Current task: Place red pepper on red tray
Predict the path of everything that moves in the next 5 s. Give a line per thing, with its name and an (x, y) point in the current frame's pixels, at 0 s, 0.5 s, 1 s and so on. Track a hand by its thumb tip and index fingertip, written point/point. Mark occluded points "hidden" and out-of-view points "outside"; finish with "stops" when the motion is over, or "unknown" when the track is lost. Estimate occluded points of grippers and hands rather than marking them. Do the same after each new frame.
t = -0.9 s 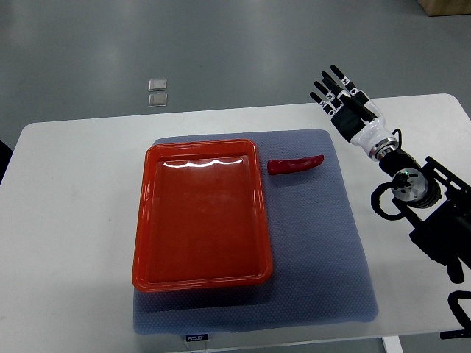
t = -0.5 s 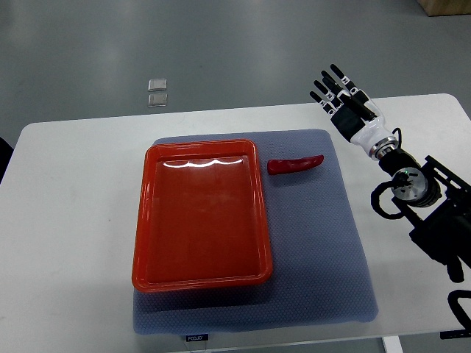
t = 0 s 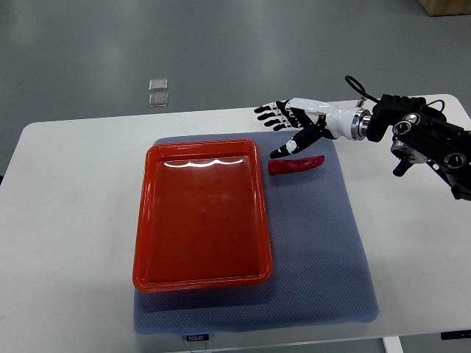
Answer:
red pepper: (294, 165) (294, 165) (294, 165) (296, 165) (302, 151) (256, 135) (224, 146) (216, 174) (210, 194) (210, 204) (212, 208)
black and white robot hand: (272, 155)/(255, 111) (294, 169)/(266, 132) (296, 180)/(272, 144) (295, 179)/(279, 155) (298, 162)/(287, 145) (254, 147)/(242, 128) (223, 158)/(210, 140) (215, 185)/(202, 168) (210, 205)/(196, 187) (209, 213)/(188, 192) (193, 192)/(171, 164)

